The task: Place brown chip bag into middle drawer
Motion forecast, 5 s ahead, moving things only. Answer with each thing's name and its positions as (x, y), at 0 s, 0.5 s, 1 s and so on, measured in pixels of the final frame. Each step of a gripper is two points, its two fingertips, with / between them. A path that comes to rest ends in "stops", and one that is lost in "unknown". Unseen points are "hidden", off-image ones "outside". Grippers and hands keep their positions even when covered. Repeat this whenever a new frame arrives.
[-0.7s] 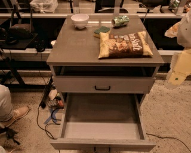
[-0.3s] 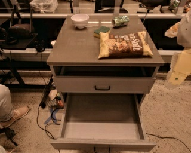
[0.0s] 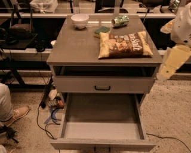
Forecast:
brown chip bag: (125, 45) (125, 45) (125, 45) (125, 45) (125, 45) (125, 45) (127, 44) (134, 46) (144, 52) (150, 56) (146, 74)
robot gripper with yellow fingers: (161, 78)/(161, 30) (144, 64)/(150, 25) (133, 55)/(142, 23) (126, 50)/(135, 25) (122, 53)/(130, 30) (121, 54)/(127, 37) (122, 48)/(125, 40) (128, 43)/(130, 40) (137, 46)/(139, 42) (143, 49)/(145, 45) (141, 71)/(144, 66)

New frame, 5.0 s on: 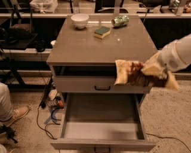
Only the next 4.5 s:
brown chip bag: (146, 74) (140, 102) (138, 111) (129, 116) (121, 121) (115, 126) (111, 129) (110, 130) stops
robot gripper with yellow fingers: (141, 71)/(144, 66) (133, 96)/(135, 91) (130, 104)/(132, 100) (123, 109)/(125, 105) (116, 115)/(118, 111) (111, 120)/(113, 116) (107, 123)/(110, 119) (104, 126)/(108, 119) (105, 129)/(114, 118) (108, 131)/(119, 116)

